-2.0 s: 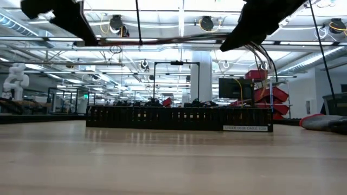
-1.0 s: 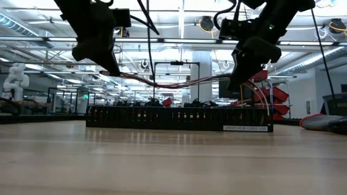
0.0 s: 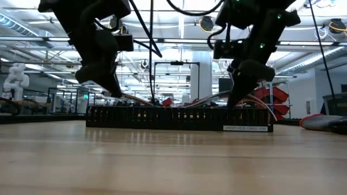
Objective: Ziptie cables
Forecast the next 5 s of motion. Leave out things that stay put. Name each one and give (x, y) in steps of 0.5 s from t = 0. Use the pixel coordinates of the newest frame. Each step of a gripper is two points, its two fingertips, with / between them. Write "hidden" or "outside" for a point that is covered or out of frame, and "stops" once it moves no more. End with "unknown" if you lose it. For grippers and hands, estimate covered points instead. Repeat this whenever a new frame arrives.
black slotted cable tray: (179, 119) (179, 119) (187, 118) (192, 118) (192, 119) (192, 119) (190, 119) stops
multicolored cable bundle: (189, 105) (190, 108) (195, 111) (199, 114) (200, 115) (200, 115) (198, 115) stops
black zip tie: (151, 56) (168, 54) (161, 62) (159, 65) (163, 63) stops
robot's left gripper: (119, 91)/(119, 91) (117, 97)/(116, 97) (109, 99)/(108, 102) (112, 97)/(112, 100) (124, 93)/(126, 96) (123, 104)/(124, 108) (123, 109)/(124, 113) stops
robot's right gripper: (228, 106)/(228, 106) (229, 114)/(229, 113) (231, 115)/(230, 112) (241, 93)/(239, 92) (237, 99)/(236, 98) (249, 108)/(249, 108) (238, 111)/(238, 111) (257, 123)/(256, 124) (260, 97)/(259, 99) (232, 105)/(232, 105) (244, 118)/(244, 118)

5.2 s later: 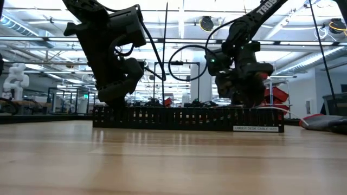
black zip tie: (164, 61) (163, 60) (163, 60) (162, 58) (167, 58) (172, 58) (177, 57) (180, 57) stops
robot's left gripper: (122, 109)/(124, 114) (123, 109)/(124, 114) (123, 109)/(124, 114) (123, 109)/(124, 114) (122, 109)/(125, 113) (131, 100)/(131, 105) (171, 57)/(172, 57) (160, 74)/(163, 73) (171, 89)/(175, 90) (171, 103)/(174, 103) (174, 103)/(174, 103)
robot's right gripper: (254, 118)/(254, 118) (274, 114)/(274, 114) (281, 96)/(281, 96) (244, 94)/(244, 94) (183, 80)/(183, 80) (197, 76)/(197, 76) (200, 74)/(203, 72) (220, 82)/(220, 85) (192, 72)/(194, 72) (188, 75)/(190, 76) (172, 80)/(174, 82)

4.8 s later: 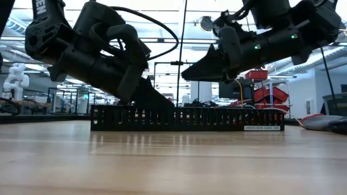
black slotted cable tray: (188, 119) (188, 119) (185, 118) (182, 118) (179, 118) (177, 118) (182, 118) stops
multicolored cable bundle: (196, 116) (196, 116) (192, 116) (189, 115) (185, 110) (182, 108) (186, 114) (187, 114) (187, 112) (187, 111) (187, 110)
black zip tie: (181, 57) (181, 57) (186, 64) (191, 67) (196, 67) (195, 66) (185, 64) (182, 61) (182, 61) stops
robot's left gripper: (173, 103)/(173, 103) (174, 104)/(174, 104) (173, 104)/(173, 104) (173, 104)/(173, 104) (173, 104)/(173, 104) (173, 103)/(173, 103) (176, 101)/(177, 101) (177, 101)/(177, 101) (175, 85)/(175, 84) (164, 91)/(166, 90) (161, 103)/(163, 103)
robot's right gripper: (181, 75)/(183, 77) (170, 88)/(172, 89) (173, 94)/(174, 94) (177, 100)/(177, 100) (185, 114)/(185, 114) (179, 104)/(179, 104) (169, 90)/(169, 90) (171, 96)/(171, 96) (174, 99)/(174, 99) (174, 100)/(174, 100) (178, 106)/(178, 106)

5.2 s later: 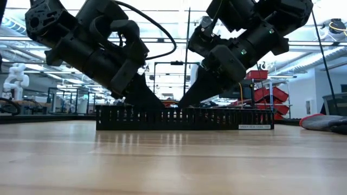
black zip tie: (186, 61) (180, 63) (177, 60) (174, 57) (173, 56) (175, 56) (175, 57) (176, 59) stops
robot's left gripper: (161, 102)/(164, 102) (165, 96)/(168, 96) (165, 97)/(168, 96) (161, 66)/(165, 65) (149, 70)/(153, 70) (150, 79)/(154, 79) (148, 99)/(153, 99) (150, 101)/(154, 100) (159, 93)/(162, 92) (159, 96)/(162, 95) (163, 92)/(166, 91)
robot's right gripper: (178, 105)/(178, 105) (170, 98)/(170, 98) (176, 105)/(176, 105) (164, 89)/(164, 89) (165, 90)/(165, 90) (167, 92)/(167, 92) (168, 93)/(168, 93) (168, 94)/(168, 94) (171, 97)/(171, 97) (172, 98)/(172, 98) (170, 95)/(170, 95)

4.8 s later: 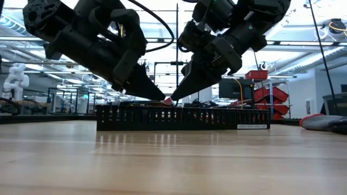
robot's left gripper: (162, 93)/(165, 92) (165, 103)/(167, 103) (168, 104)/(168, 103) (168, 103)/(168, 103) (172, 100)/(172, 100) (177, 113)/(177, 113) (175, 118)/(175, 118) (173, 120)/(173, 120) (171, 125)/(171, 125) stops
robot's right gripper: (171, 97)/(171, 97) (170, 95)/(170, 95) (171, 97)/(171, 97) (171, 97)/(171, 97) (170, 96)/(170, 96) (177, 104)/(177, 104) (181, 107)/(181, 107) (180, 106)/(180, 106) (178, 104)/(178, 104) (177, 103)/(177, 103) (174, 103)/(174, 103)

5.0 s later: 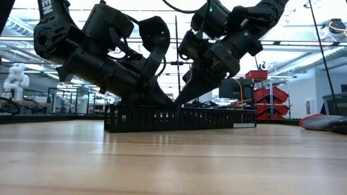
black slotted cable tray: (179, 118) (180, 118) (181, 118) (181, 118) (181, 118) (188, 118) (206, 118) stops
multicolored cable bundle: (182, 114) (182, 114) (183, 114) (184, 114) (184, 115) (190, 116) (205, 116) (207, 118) (206, 120) stops
black zip tie: (178, 67) (180, 68) (182, 69) (184, 70) (186, 72) (188, 71) (188, 65) (186, 61) (184, 59) (180, 57) (179, 57)
robot's left gripper: (170, 127)/(170, 127) (170, 127)/(170, 126) (172, 123)/(173, 123) (174, 120)/(175, 120) (174, 120)/(175, 120) (175, 121)/(175, 121) (176, 124)/(176, 124) (181, 113)/(181, 113) (175, 123)/(176, 123) (175, 128)/(175, 128) (175, 128)/(175, 128)
robot's right gripper: (174, 103)/(174, 103) (177, 111)/(177, 111) (186, 111)/(186, 111) (186, 111)/(186, 111) (178, 95)/(177, 96) (184, 39)/(178, 47) (199, 87)/(196, 89) (196, 88)/(193, 89) (188, 97)/(186, 97) stops

